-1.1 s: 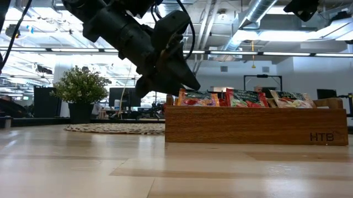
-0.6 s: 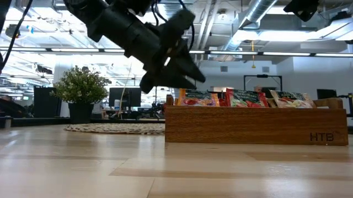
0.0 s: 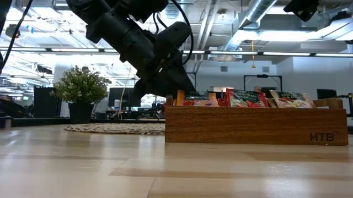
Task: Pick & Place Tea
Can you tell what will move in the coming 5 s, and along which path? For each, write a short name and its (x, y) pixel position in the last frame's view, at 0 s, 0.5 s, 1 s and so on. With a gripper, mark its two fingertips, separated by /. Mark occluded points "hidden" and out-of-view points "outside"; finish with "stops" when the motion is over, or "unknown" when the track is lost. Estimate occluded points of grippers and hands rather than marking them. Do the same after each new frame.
robot's left gripper: (189, 101)/(197, 94) (185, 85)/(192, 81) (148, 46)/(154, 40) (117, 47)/(120, 38) (89, 53)/(90, 45) (85, 66)/(85, 58) (85, 68)/(86, 61) stops
robot's right gripper: outside/(285, 10) outside/(285, 10) outside outside/(309, 8) (309, 1)/(300, 12) (293, 25)/(286, 36) (311, 12)/(297, 22) (308, 27)/(295, 36) (308, 30)/(295, 39) stops

